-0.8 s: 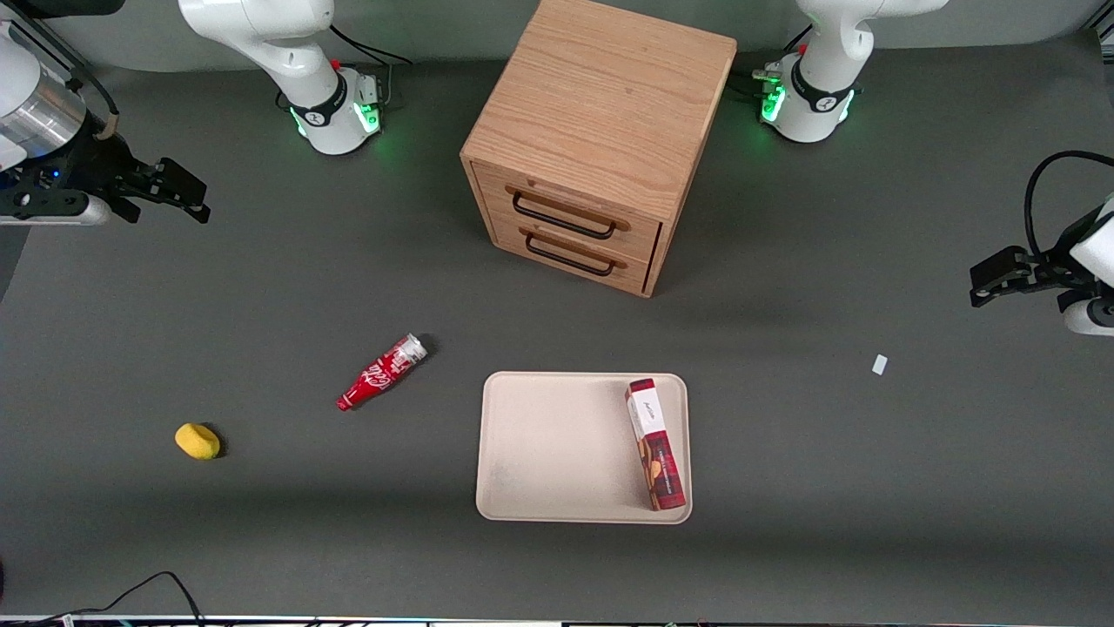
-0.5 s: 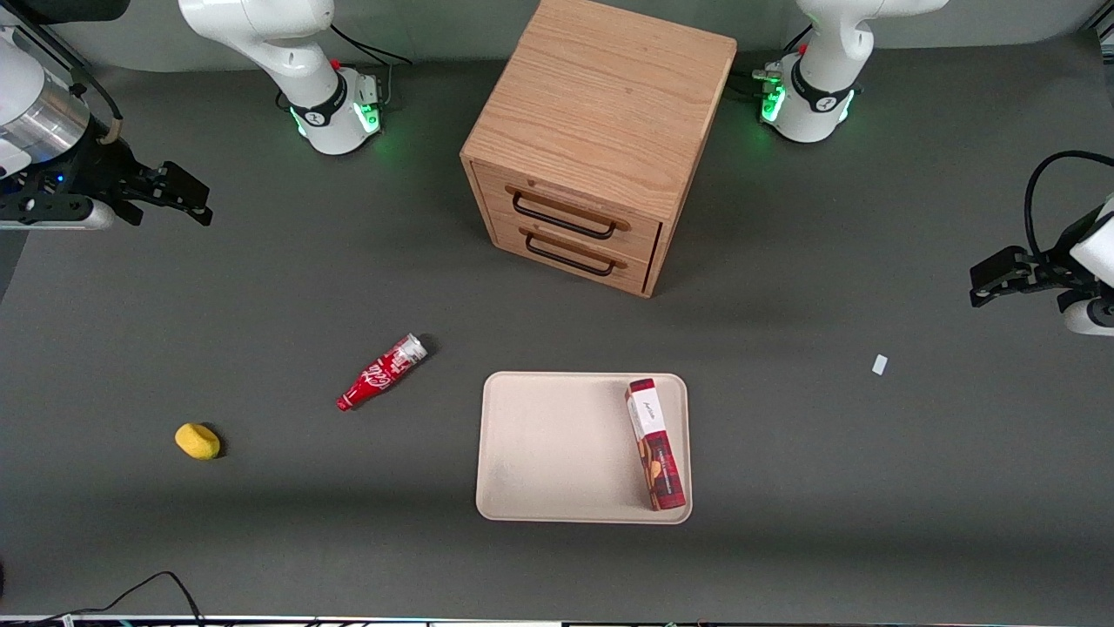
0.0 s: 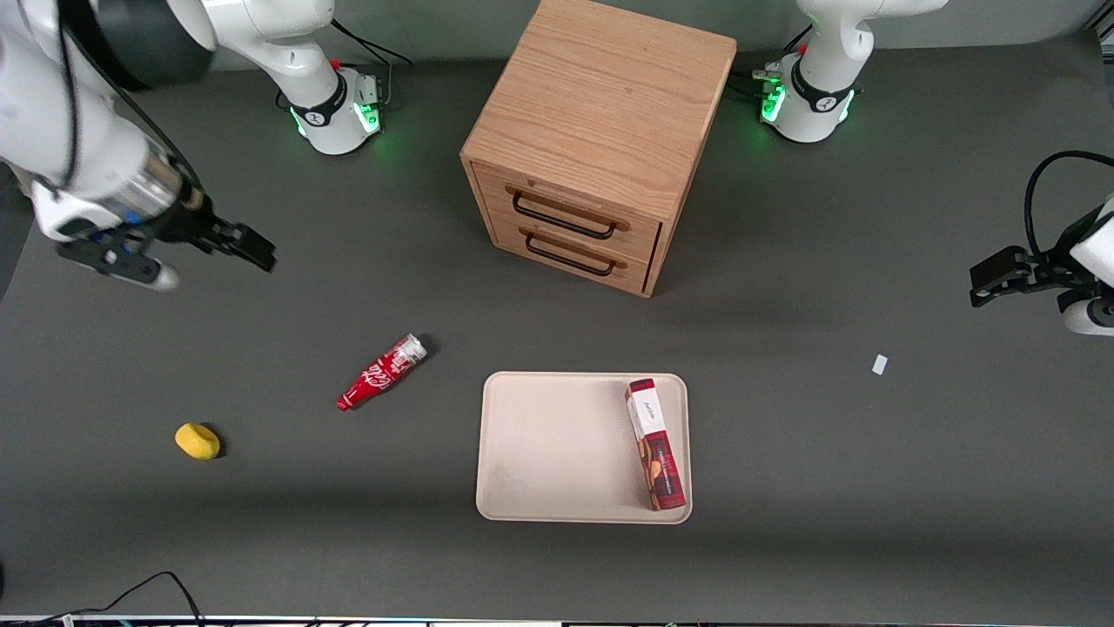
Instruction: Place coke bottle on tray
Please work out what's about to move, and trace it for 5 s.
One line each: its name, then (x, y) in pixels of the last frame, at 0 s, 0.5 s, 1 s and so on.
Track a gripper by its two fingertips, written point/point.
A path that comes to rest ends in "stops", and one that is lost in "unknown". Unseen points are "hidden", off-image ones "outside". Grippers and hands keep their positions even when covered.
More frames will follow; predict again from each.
red coke bottle: (383, 371) (383, 371) (383, 371) (383, 371) (382, 370) (378, 375) (362, 389) (378, 408) (461, 430) (501, 447) (512, 449)
gripper: (215, 248)/(269, 265) (325, 313)/(362, 343) (369, 336)/(396, 369) (377, 341)/(403, 373) (376, 351)/(400, 380) (383, 361)/(397, 379) (364, 375)/(384, 393) (352, 394)/(383, 400) (459, 426)/(490, 421) (490, 440)/(517, 436) (500, 444)/(526, 440)

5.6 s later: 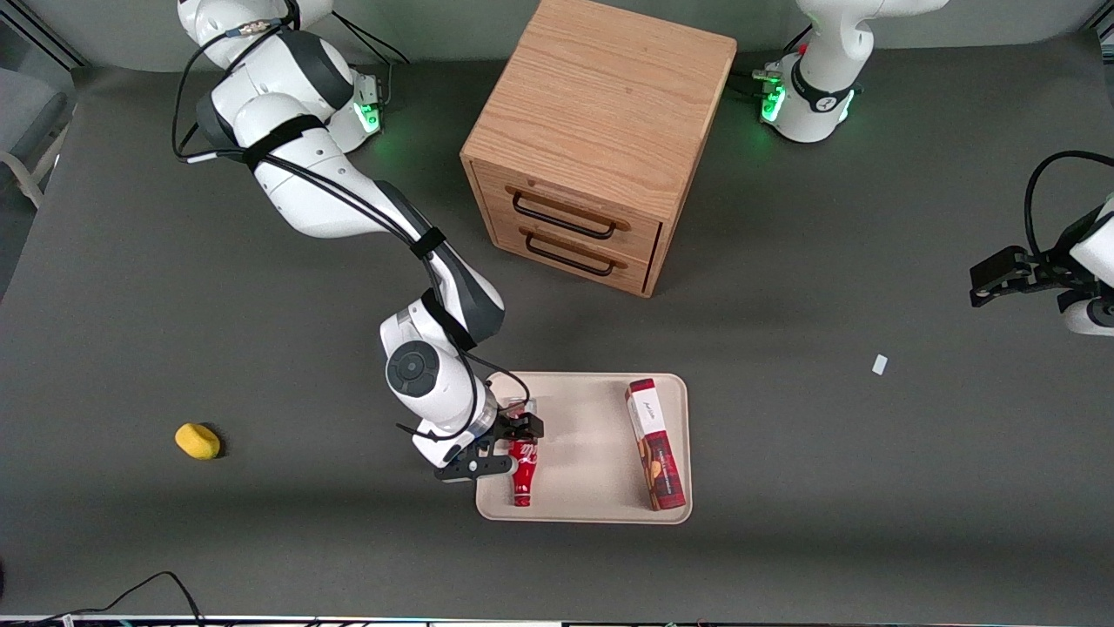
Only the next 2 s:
red coke bottle: (524, 451) (538, 450) (550, 449) stops
gripper: (488, 447)/(535, 441) (431, 462)/(480, 460) (306, 397)/(361, 398) (183, 317)/(242, 320) (127, 267)/(188, 272)

